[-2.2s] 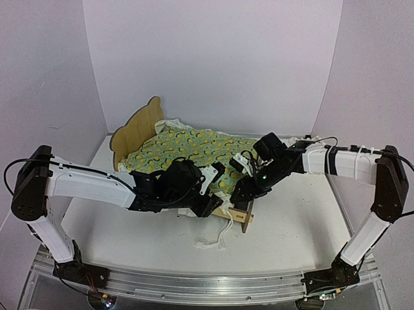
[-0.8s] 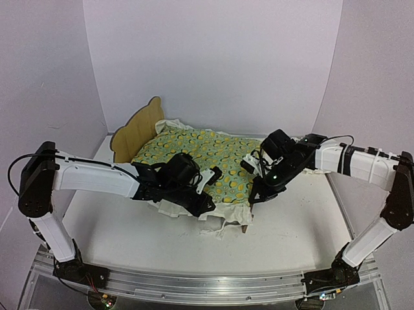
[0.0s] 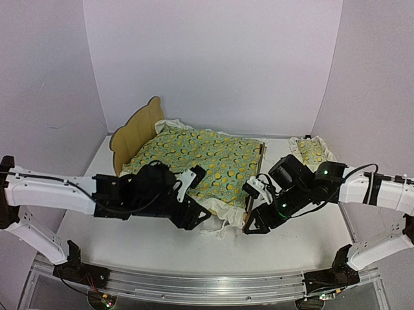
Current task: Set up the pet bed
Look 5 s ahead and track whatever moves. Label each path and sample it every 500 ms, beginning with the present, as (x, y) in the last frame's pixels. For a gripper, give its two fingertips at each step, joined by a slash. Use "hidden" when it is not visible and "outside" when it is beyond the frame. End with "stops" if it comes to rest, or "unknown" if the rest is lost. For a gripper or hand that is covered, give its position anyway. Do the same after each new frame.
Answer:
robot's left gripper: (195, 205)/(210, 216) (197, 231)/(212, 242) (180, 229)/(196, 240) (174, 228)/(189, 238) (184, 231)/(199, 245) (198, 224)/(213, 243) (207, 229)/(215, 240) (220, 248)/(220, 249) (225, 254)/(225, 255) (228, 257)/(228, 257) (226, 248)/(226, 248)
robot's right gripper: (245, 230)/(256, 226) (231, 236)/(243, 233) (218, 239)/(233, 238) (213, 235)/(226, 235) (225, 236)/(225, 236) (226, 235)/(226, 235) (227, 228)/(227, 228) (226, 223)/(226, 223) (219, 213)/(219, 213) (210, 230)/(220, 229) (242, 242)/(253, 240)

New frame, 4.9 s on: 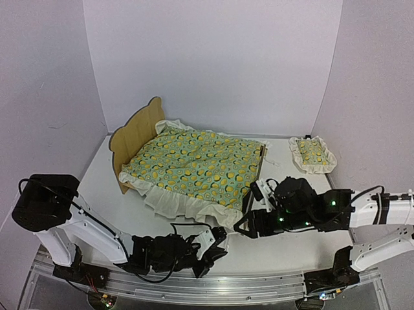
robot's left gripper: (226, 252)/(226, 252) (223, 239)/(223, 239) (221, 239)/(222, 239) (219, 240)/(220, 240) (219, 241)/(219, 241) (225, 253)/(225, 254) (221, 252)/(228, 265) (223, 219)/(234, 239) (229, 217)/(232, 225) (220, 193)/(221, 193) (220, 203)/(226, 207)
robot's right gripper: (235, 228)/(248, 227) (221, 253)/(235, 247) (209, 240)/(220, 238) (214, 232)/(218, 232) (226, 242)/(227, 242) (249, 254)/(249, 254) (244, 254)/(245, 254) (246, 252)/(246, 252) (245, 251)/(245, 251) (245, 251)/(245, 251) (243, 244)/(244, 244)

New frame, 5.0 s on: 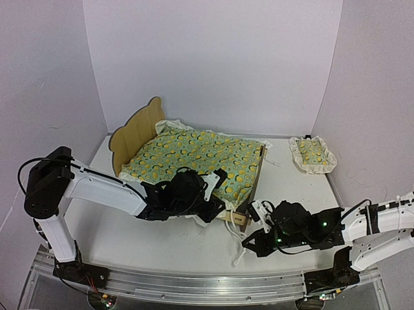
robot's left gripper: (219, 203)/(226, 208) (210, 227)/(224, 246) (223, 249)/(232, 263) (225, 249)/(232, 269) (224, 251)/(224, 252) (217, 250)/(217, 251) (217, 248)/(217, 249) (215, 245)/(215, 245) (220, 250)/(220, 251) (222, 252)/(227, 260) (200, 246)/(215, 266)
robot's right gripper: (243, 244)/(244, 244) (233, 247)/(234, 247) (230, 247)/(230, 246) (229, 246)/(229, 246) (234, 236)/(243, 235) (239, 240)/(251, 236) (241, 248)/(252, 243) (248, 250)/(249, 250) (239, 241)/(239, 241) (219, 238)/(219, 238) (215, 242)/(215, 242)

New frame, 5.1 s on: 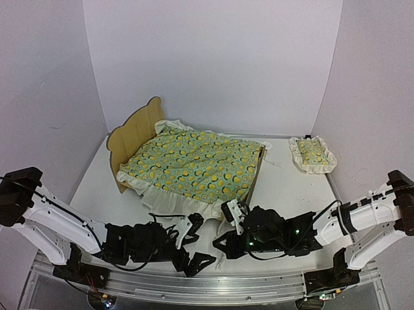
robot's left gripper: (199, 238)/(215, 259) (210, 228)/(219, 255) (215, 240)/(215, 241) (211, 229)/(212, 230) (209, 230)/(210, 230) (216, 240)/(216, 241) (209, 234)/(220, 239) (201, 243)/(215, 251) (175, 234)/(189, 242) (214, 225)/(219, 227) (220, 222)/(225, 224)
robot's right gripper: (214, 244)/(214, 244) (212, 244)/(212, 244) (217, 242)/(217, 241) (223, 248)/(235, 245) (215, 257)/(225, 254) (235, 234)/(235, 234) (232, 237)/(232, 237) (235, 237)/(235, 237) stops

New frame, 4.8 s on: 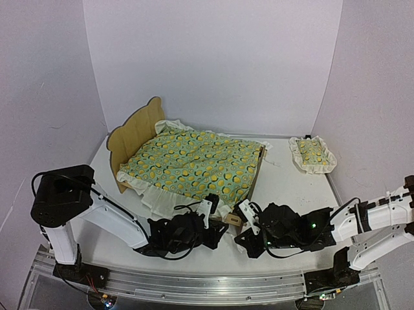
robot's left gripper: (223, 224)/(227, 226) (223, 218)/(229, 220) (225, 216)/(225, 216) (226, 218)/(227, 218) (229, 220)/(229, 220) (203, 210)/(207, 213) (209, 217)/(210, 220) (211, 209)/(212, 214) (215, 212)/(215, 217) (215, 213)/(215, 214) (216, 211)/(216, 211)
robot's right gripper: (236, 240)/(236, 240) (236, 240)/(236, 239) (238, 234)/(238, 234) (235, 216)/(235, 216) (222, 213)/(222, 213) (221, 215)/(221, 214) (220, 215)/(221, 215) (220, 215)/(220, 215) (220, 216)/(220, 215) (217, 217)/(224, 211) (213, 235)/(229, 232)

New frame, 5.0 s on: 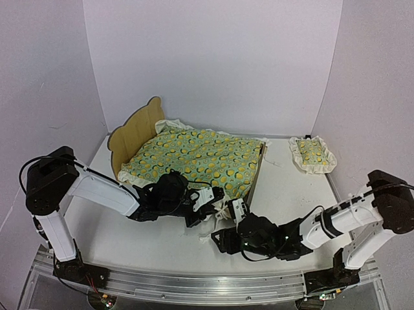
wooden pet bed frame: (185, 166) (185, 166) (185, 166) (186, 169) (186, 169) (187, 169) (188, 169) (196, 166) (208, 164) stops
large lemon-print ruffled cushion: (193, 168) (193, 168) (193, 168) (193, 172) (194, 171) (195, 172) (195, 172) (201, 170) (211, 169) stops
robot's left gripper: (216, 211)/(216, 211) (216, 211)/(216, 211) (221, 213)/(221, 213) (220, 223)/(220, 224) (225, 189)/(225, 190) (220, 241)/(224, 249) (157, 141)/(179, 145) (120, 152)/(140, 149) (111, 177)/(129, 171) (131, 141)/(151, 140) (141, 146)/(142, 146)
robot's right gripper: (213, 235)/(229, 231) (211, 227)/(215, 227) (240, 235)/(241, 235) (245, 234)/(246, 234) (238, 239)/(239, 238) (245, 242)/(256, 239) (239, 190)/(263, 192) (264, 190)/(277, 189) (249, 149)/(272, 138) (167, 190)/(178, 170) (149, 191)/(155, 171)

